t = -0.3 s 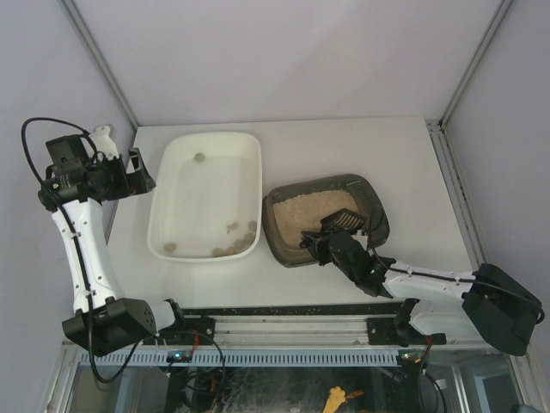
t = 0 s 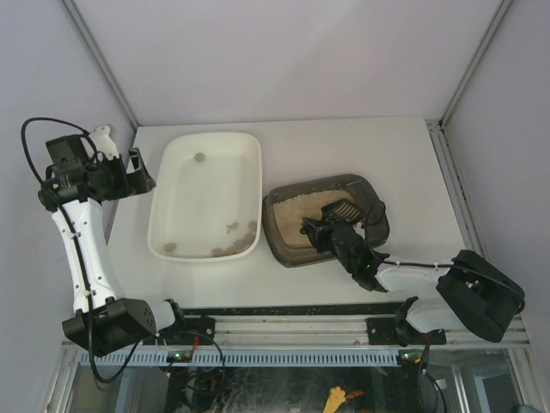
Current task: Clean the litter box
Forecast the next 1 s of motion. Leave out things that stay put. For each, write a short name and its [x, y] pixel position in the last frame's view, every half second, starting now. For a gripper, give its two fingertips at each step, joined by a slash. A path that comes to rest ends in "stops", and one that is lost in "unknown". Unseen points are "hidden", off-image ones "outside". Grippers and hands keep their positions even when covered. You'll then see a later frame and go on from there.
black slotted litter scoop: [333, 215] [326, 213] [320, 215]
robot's right gripper: [304, 220]/[304, 223] [296, 198]/[292, 222] [284, 194]/[286, 220]

